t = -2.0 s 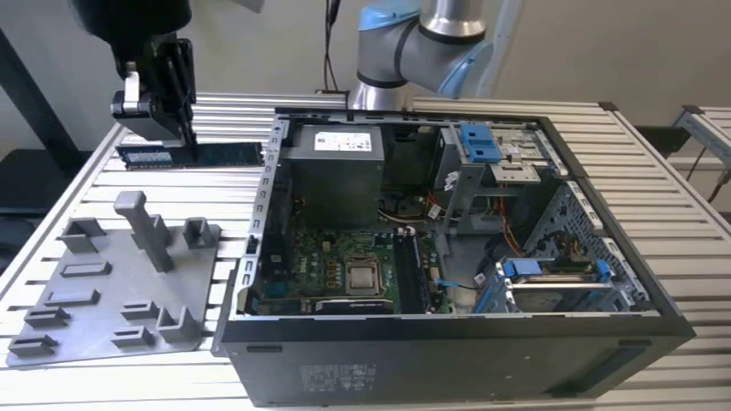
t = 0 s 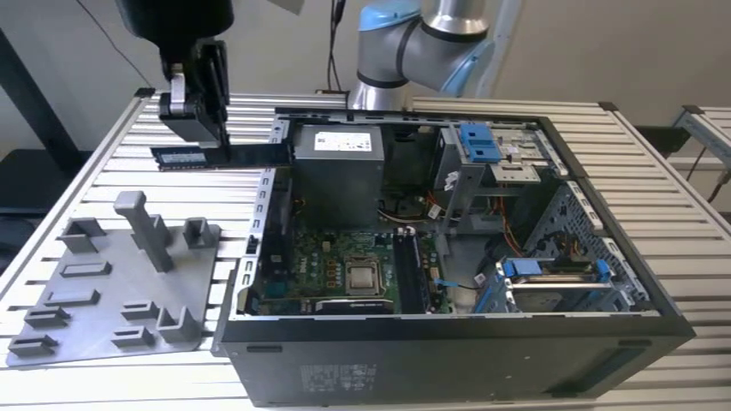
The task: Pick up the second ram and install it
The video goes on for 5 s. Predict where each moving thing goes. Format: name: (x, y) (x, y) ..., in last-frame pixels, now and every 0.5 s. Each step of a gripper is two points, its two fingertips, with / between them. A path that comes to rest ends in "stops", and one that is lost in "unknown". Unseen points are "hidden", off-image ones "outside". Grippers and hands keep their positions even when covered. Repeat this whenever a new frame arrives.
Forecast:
RAM stick: (222, 156) (230, 157) (237, 158) (245, 158) (252, 158) (259, 158) (266, 159) (273, 159) (281, 159) (292, 159) (304, 160)
gripper: (220, 161)/(219, 164) (227, 161)/(227, 164) (234, 161)/(234, 164) (241, 161)/(240, 164) (248, 161)/(248, 164) (255, 161)/(255, 164) (262, 161)/(261, 164) (269, 162)/(269, 164) (274, 162)/(273, 165) (283, 162)/(283, 165) (298, 162)/(298, 165)

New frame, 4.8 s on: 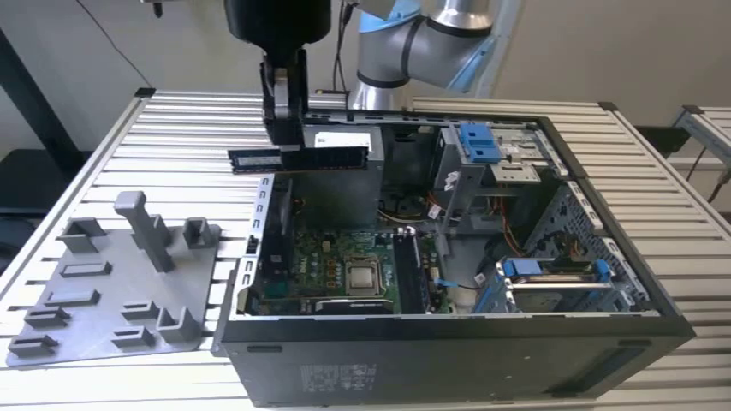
RAM stick: (298, 160) (312, 161) (324, 161) (335, 161) (345, 162) (356, 162) (368, 162) (381, 163) (394, 164) (407, 164) (419, 165)
gripper: (293, 162)/(293, 165) (307, 162)/(307, 165) (320, 162)/(320, 165) (331, 163)/(331, 166) (341, 163)/(342, 166) (352, 163)/(352, 166) (363, 164)/(364, 166) (374, 164)/(375, 167) (386, 164)/(386, 167) (398, 164)/(398, 167) (411, 164)/(411, 167)

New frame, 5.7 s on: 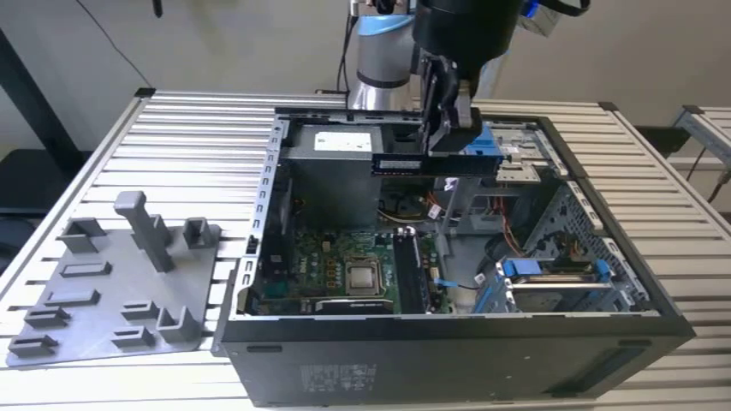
RAM stick: (436, 166) (449, 166) stops
gripper: (429, 165)/(430, 167) (443, 165)/(444, 167) (450, 165)/(451, 167) stops

